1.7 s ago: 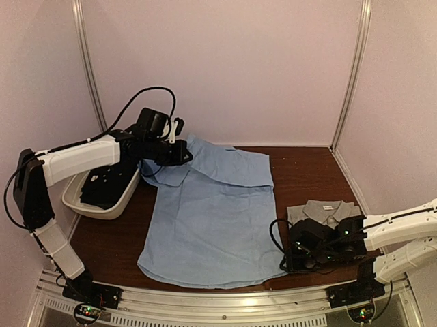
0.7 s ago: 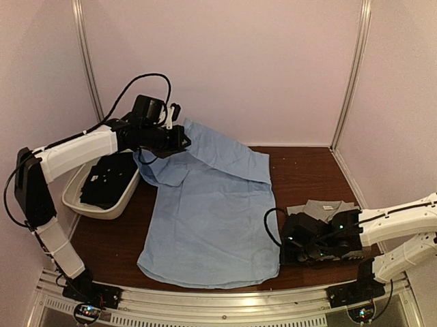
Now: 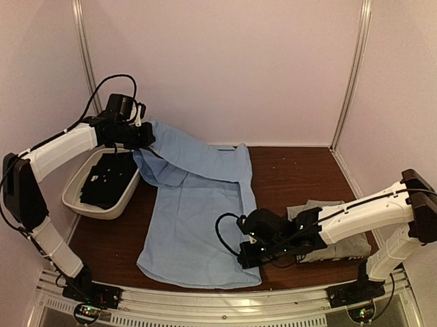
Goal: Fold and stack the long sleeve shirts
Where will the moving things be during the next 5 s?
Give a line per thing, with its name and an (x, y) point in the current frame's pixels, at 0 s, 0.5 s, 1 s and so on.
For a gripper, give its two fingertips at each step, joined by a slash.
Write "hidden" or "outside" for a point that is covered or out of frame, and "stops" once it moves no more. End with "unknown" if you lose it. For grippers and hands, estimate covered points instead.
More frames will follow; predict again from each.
light blue long sleeve shirt: (198, 210) (196, 208) (195, 207) (193, 207) (192, 209) (192, 211) (192, 214) (193, 218) stops
robot's left gripper: (154, 140)/(155, 140) (148, 141)/(149, 141) (144, 134)/(145, 134) (144, 134)/(145, 134) (144, 133)/(144, 133) (145, 138)/(145, 138) (149, 143)/(150, 143) (169, 152)/(170, 152) (201, 192)/(202, 193) (218, 223)/(218, 224) (217, 231)/(217, 232)
robot's right gripper: (238, 261)/(238, 261) (228, 264)/(228, 264) (224, 264)/(224, 264) (223, 261)/(223, 261) (218, 271)/(219, 271) (216, 260)/(222, 259) (230, 279)/(235, 278) (229, 260)/(237, 259) (251, 199)/(263, 202) stops

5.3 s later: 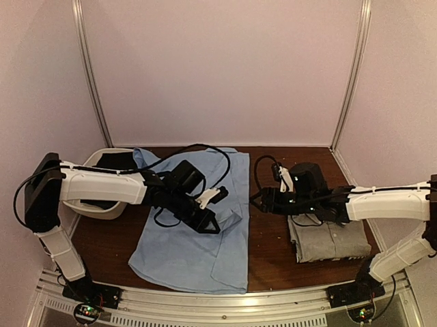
light blue long sleeve shirt: (194, 221) (194, 221) (194, 221) (194, 221) (194, 221) (194, 221) (194, 221) (204, 221) (208, 222) stops
robot's left gripper: (218, 232)/(219, 232) (220, 236)/(221, 237) (217, 241)/(226, 248) (212, 235)/(222, 241) (193, 213)/(204, 214) (183, 211)/(193, 211) (185, 220)/(195, 220) (202, 223)/(212, 222) (189, 201)/(201, 200) (161, 177)/(173, 174) (157, 188)/(170, 184)
robot's right gripper: (250, 200)/(263, 203) (252, 204)/(264, 207) (248, 211)/(261, 213) (241, 238)/(253, 237) (234, 211)/(242, 212) (230, 205)/(236, 207) (238, 203)/(243, 205) (250, 200)/(256, 202) (245, 188)/(253, 190) (237, 185)/(245, 186) (238, 185)/(247, 187)

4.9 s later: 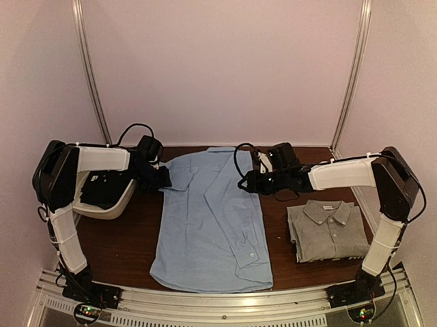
robot's left gripper: (158, 189)/(171, 185) (160, 181)/(171, 177) (174, 178)/(175, 178) (192, 158)/(192, 157) (207, 153)/(207, 153) (221, 144)/(221, 143) (221, 140)/(221, 140) (221, 141)/(221, 141) (220, 142)/(220, 142) (218, 147)/(218, 147) (216, 151)/(216, 151)
robot's right gripper: (238, 186)/(246, 187) (240, 189)/(249, 190) (236, 185)/(245, 186) (221, 178)/(234, 182) (218, 173)/(233, 177) (235, 158)/(246, 160) (236, 158)/(242, 158) (237, 157)/(235, 159) (233, 168)/(229, 175) (238, 160)/(235, 164) (237, 162)/(236, 165)

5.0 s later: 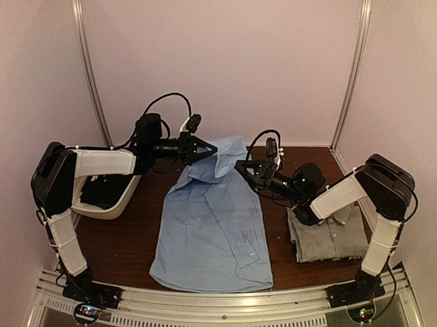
light blue long sleeve shirt: (213, 222) (212, 220) (212, 218) (212, 217) (212, 218) (212, 224) (212, 219) (204, 213) (201, 208) (199, 208) (201, 211)
robot's left gripper: (216, 151)/(216, 151) (216, 143)/(216, 143) (214, 136)/(214, 136) (213, 133)/(213, 133) (211, 136)/(210, 135) (205, 161)/(206, 157) (176, 178)/(181, 175) (154, 191)/(159, 189) (167, 222)/(171, 220) (193, 209)/(199, 207) (182, 202)/(191, 200)
robot's right gripper: (237, 162)/(236, 165) (234, 162)/(234, 171) (226, 156)/(227, 165) (227, 150)/(223, 158) (228, 153)/(227, 155) (227, 153)/(227, 153) (207, 129)/(207, 129) (145, 133)/(145, 133) (136, 118)/(136, 118) (128, 118)/(128, 118) (139, 145)/(139, 145)

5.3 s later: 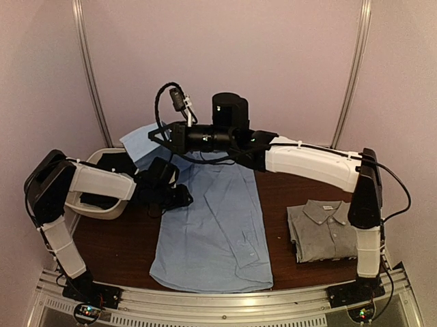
light blue long sleeve shirt: (202, 213) (204, 213) (206, 213) (206, 212) (206, 211) (213, 210) (222, 208) (225, 211) (228, 215) (230, 218) (230, 213)
robot's left gripper: (182, 202)/(192, 200) (188, 216)/(197, 216) (167, 227)/(175, 227) (146, 257)/(155, 257) (150, 271)/(154, 271) (178, 258)/(178, 258) (216, 261)/(216, 261) (218, 272)/(218, 272) (214, 276)/(220, 280) (217, 249)/(224, 253) (193, 211)/(201, 210)
robot's right gripper: (149, 136)/(149, 136) (179, 132)/(179, 132) (186, 130)/(186, 130) (185, 128)/(185, 128) (184, 124)/(184, 124) (194, 110)/(194, 110) (213, 114)/(213, 114) (223, 127)/(223, 127) (238, 141)/(238, 141) (243, 121)/(243, 121) (239, 101)/(239, 101)

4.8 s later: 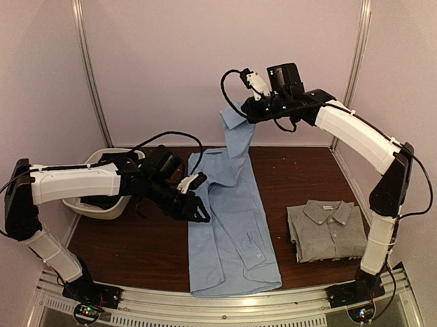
light blue long sleeve shirt: (230, 216) (229, 209) (229, 219) (231, 226) stops
robot's left gripper: (202, 220)/(209, 220) (191, 208)/(199, 207) (196, 205)/(203, 204) (193, 206)/(199, 205) (187, 212)/(193, 211) (187, 214)/(193, 213) (178, 234)/(187, 233) (180, 246)/(187, 245) (190, 244)/(190, 244) (198, 246)/(198, 246) (196, 257)/(196, 257)
robot's right gripper: (243, 109)/(243, 109) (233, 92)/(233, 92) (218, 130)/(218, 130) (209, 176)/(209, 176) (223, 223)/(223, 223) (217, 242)/(221, 235) (228, 237)/(239, 229) (236, 228)/(250, 223) (237, 230)/(251, 225) (240, 231)/(255, 227) (245, 235)/(259, 232)

